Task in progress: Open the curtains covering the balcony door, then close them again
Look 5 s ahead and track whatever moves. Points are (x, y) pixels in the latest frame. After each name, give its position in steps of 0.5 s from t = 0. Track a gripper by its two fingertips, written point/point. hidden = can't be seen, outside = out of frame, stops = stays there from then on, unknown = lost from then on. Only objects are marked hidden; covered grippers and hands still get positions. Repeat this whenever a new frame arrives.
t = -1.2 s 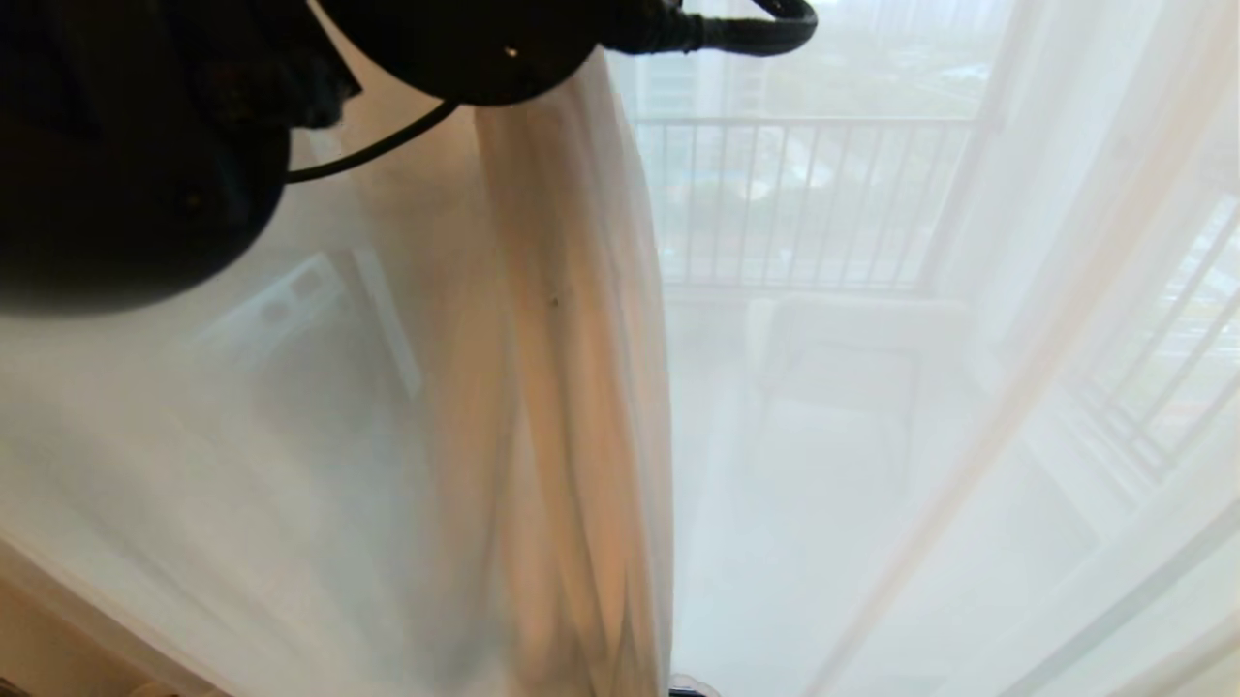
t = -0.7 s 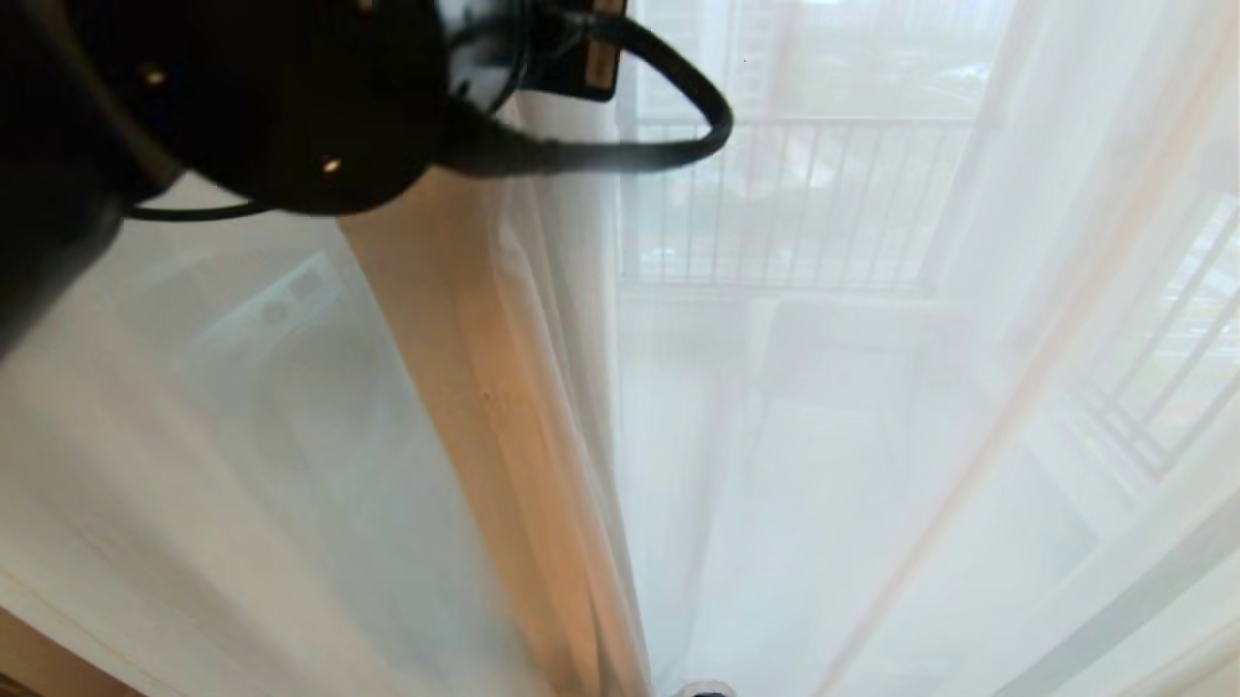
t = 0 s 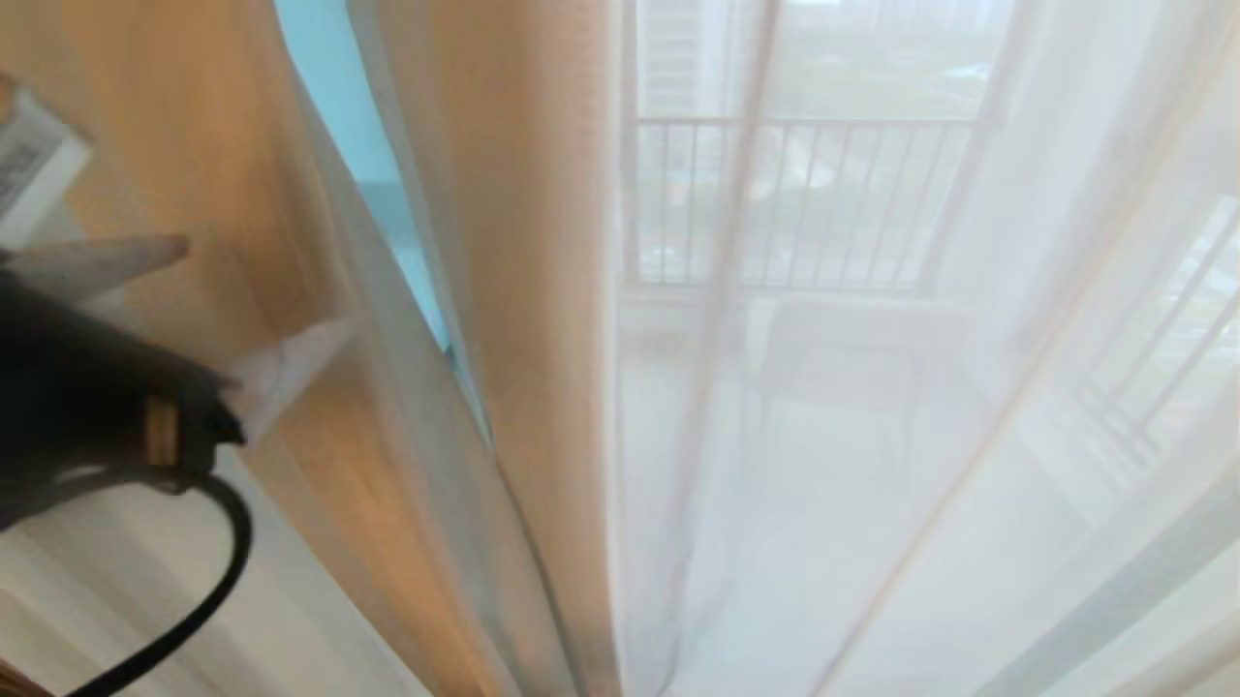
sheer white curtain: (211, 383) (194, 389) (197, 386) (214, 381) (224, 379) (234, 377) stops
robot's left gripper: (194, 269)/(359, 341) outside/(122, 555) outside outside outside outside (53, 642)/(58, 642) outside outside stops

